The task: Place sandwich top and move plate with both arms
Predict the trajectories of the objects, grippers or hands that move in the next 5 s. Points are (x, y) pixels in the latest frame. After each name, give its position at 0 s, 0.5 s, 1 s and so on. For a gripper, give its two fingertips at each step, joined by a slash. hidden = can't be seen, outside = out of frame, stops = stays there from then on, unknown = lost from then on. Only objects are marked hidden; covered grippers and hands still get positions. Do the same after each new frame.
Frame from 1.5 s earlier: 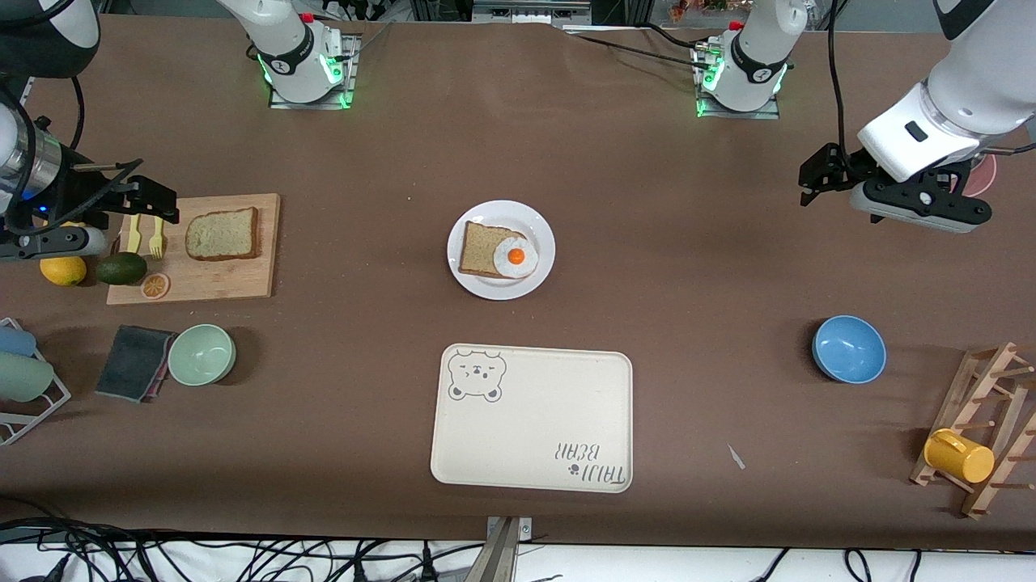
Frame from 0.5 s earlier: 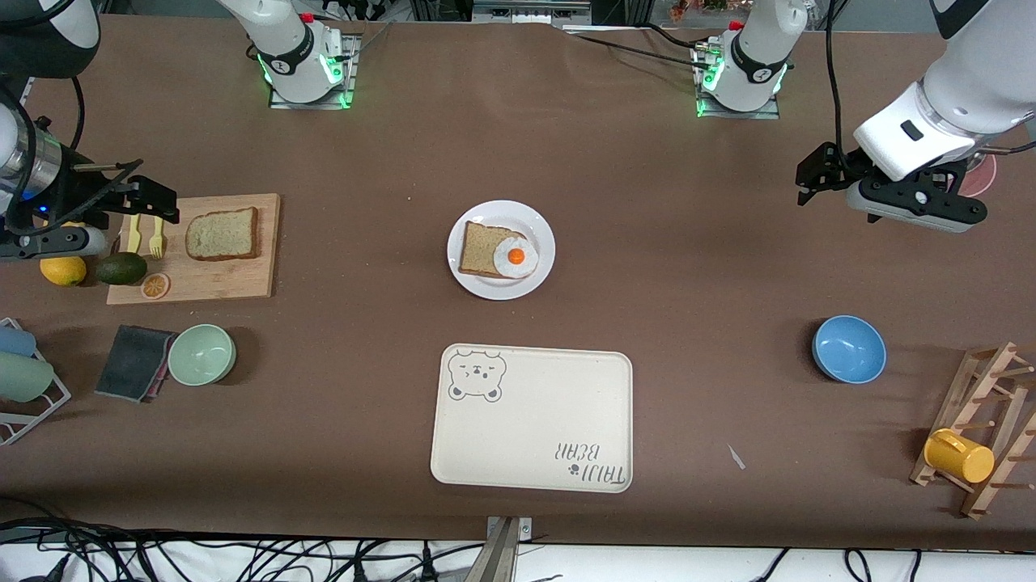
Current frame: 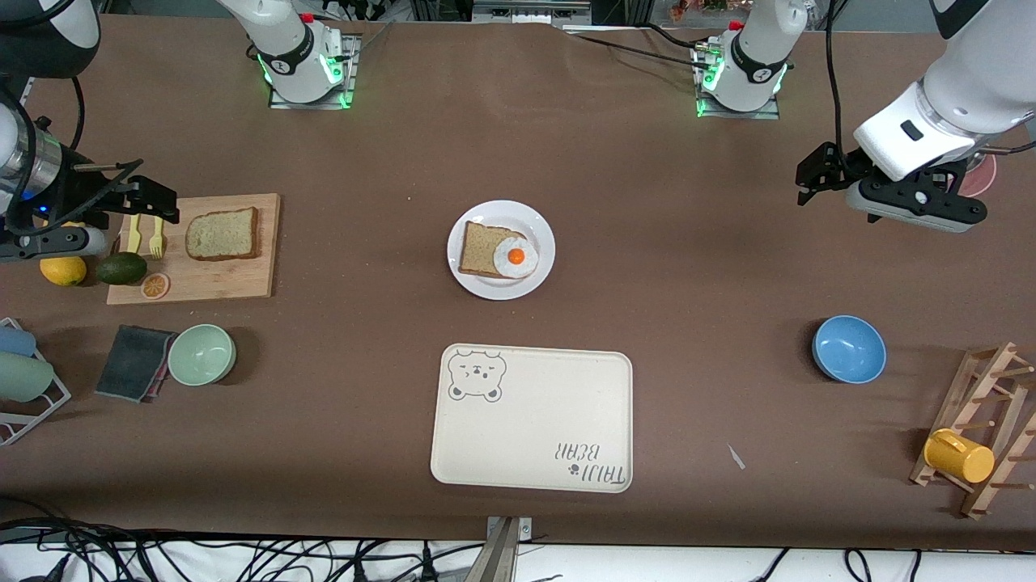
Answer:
robot's right gripper: (110, 223)/(175, 218) (110, 223)/(175, 218) (110, 223)/(175, 218) (110, 223)/(175, 218) (114, 224)/(178, 218) (145, 236)/(205, 230) (181, 249)/(235, 243) (202, 241)/(249, 238) (222, 238)/(265, 235) stops

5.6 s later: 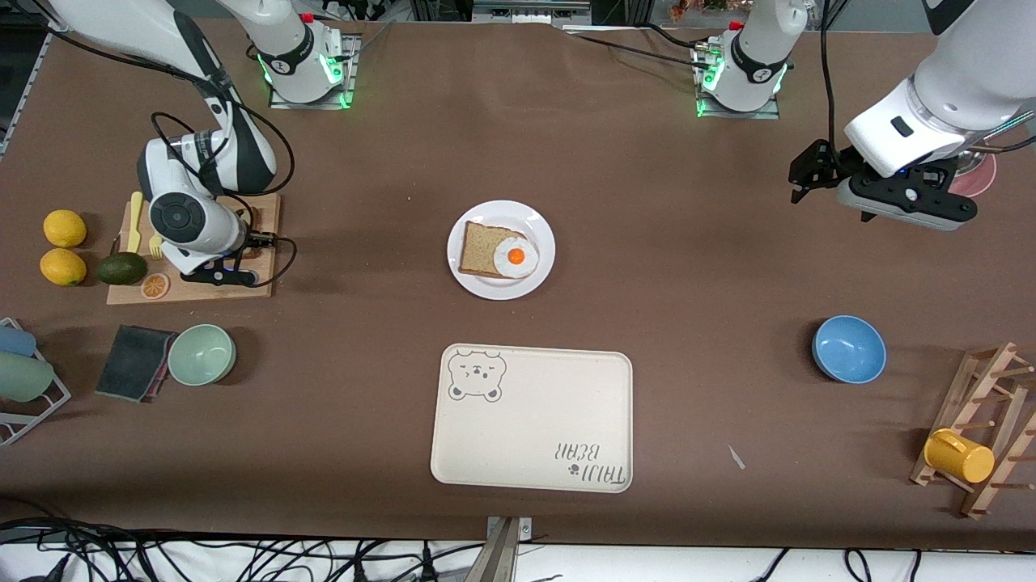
top bread slice: (222, 234) (222, 234) (222, 234) (222, 234) hidden hidden (343, 249) (409, 252) (459, 253) (483, 249) (493, 246)
robot's right gripper: (229, 240)/(264, 243) (236, 238)/(265, 240) (242, 238)/(253, 239) (246, 239)/(249, 239) (235, 235)/(237, 235) (248, 234)/(251, 235) (333, 231)/(335, 231) (422, 229)/(424, 229) (476, 236)/(478, 236) (494, 231)/(496, 231) (507, 231)/(509, 231)

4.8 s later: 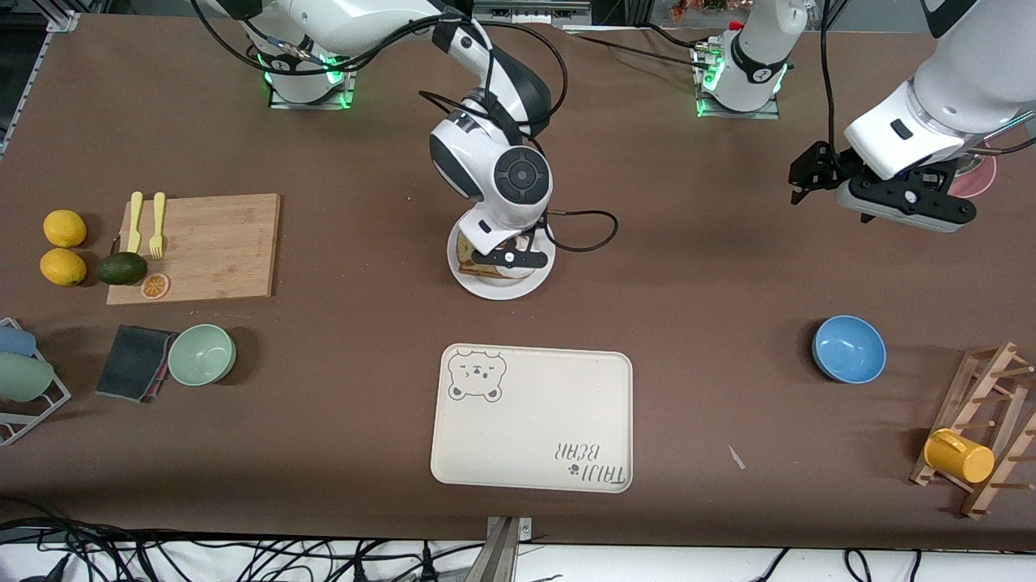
robot's left gripper: (795, 198)/(859, 215) (795, 198)/(859, 215) (795, 198)/(859, 215) (795, 198)/(859, 215) (797, 199)/(861, 216) (786, 213)/(847, 229) (725, 225)/(773, 242) (633, 261)/(670, 273) (560, 258)/(594, 273) (550, 249)/(571, 263) (549, 248)/(563, 258)
robot's right gripper: (505, 227)/(507, 227) (509, 237)/(511, 237) (522, 239)/(524, 239) (518, 238)/(536, 239) (494, 245)/(539, 248) (456, 244)/(503, 246) (404, 249)/(455, 248) (321, 229)/(375, 235) (224, 185)/(282, 190) (145, 176)/(205, 179) (117, 161)/(178, 166)

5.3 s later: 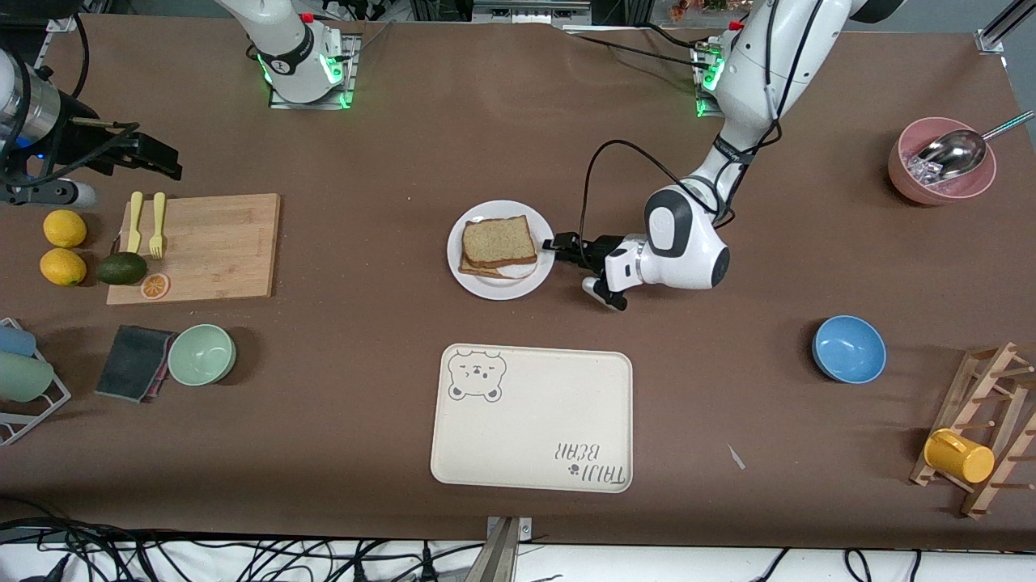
top bread slice: (499, 241) (498, 241) (493, 239) (502, 249) (520, 282) (518, 322) (515, 361) (512, 390) (504, 389) stops
white plate: (500, 249) (500, 249) (495, 247) (505, 259) (522, 292) (520, 331) (518, 370) (515, 398) (507, 396) stops
bottom bread slice with fried egg: (495, 251) (495, 250) (490, 249) (499, 260) (517, 294) (515, 334) (513, 374) (510, 403) (503, 401) stops
robot's left gripper: (543, 245)/(556, 254) (537, 240)/(545, 246) (535, 241)/(537, 242) (550, 250)/(551, 251) (567, 280)/(568, 281) (572, 325)/(573, 325) (571, 376)/(572, 376) (555, 372)/(556, 372) (544, 368)/(545, 368) (542, 370)/(546, 370) (547, 376)/(566, 378)
robot's right gripper: (115, 169)/(177, 174) (108, 171)/(171, 176) (104, 182)/(168, 187) stops

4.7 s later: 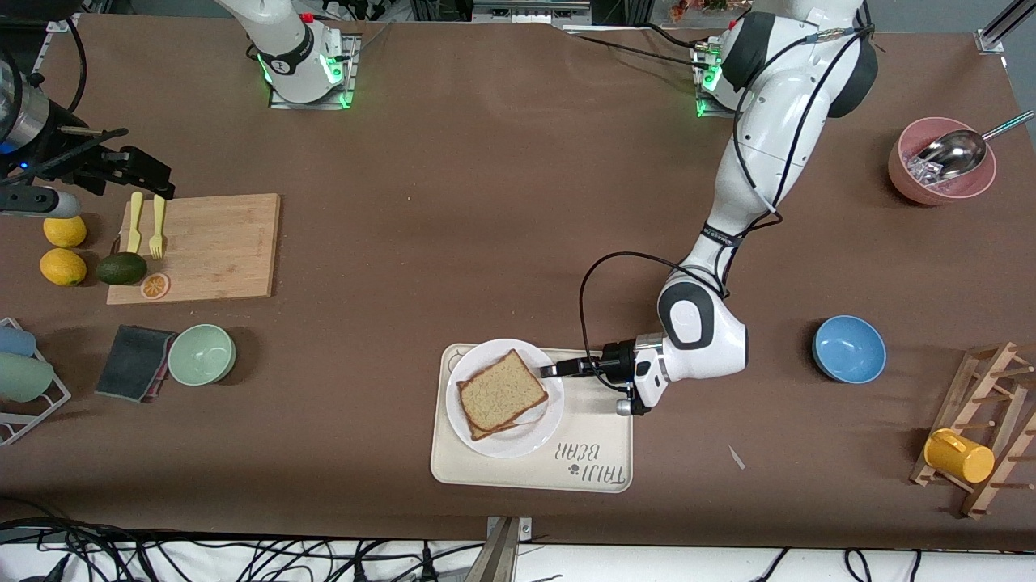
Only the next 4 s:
robot's left gripper: (541, 372)/(549, 372) (551, 376)/(572, 381) (586, 363)/(616, 379) (637, 337)/(679, 359) (691, 284)/(748, 298) (789, 236)/(854, 243) (824, 210)/(888, 211) stops

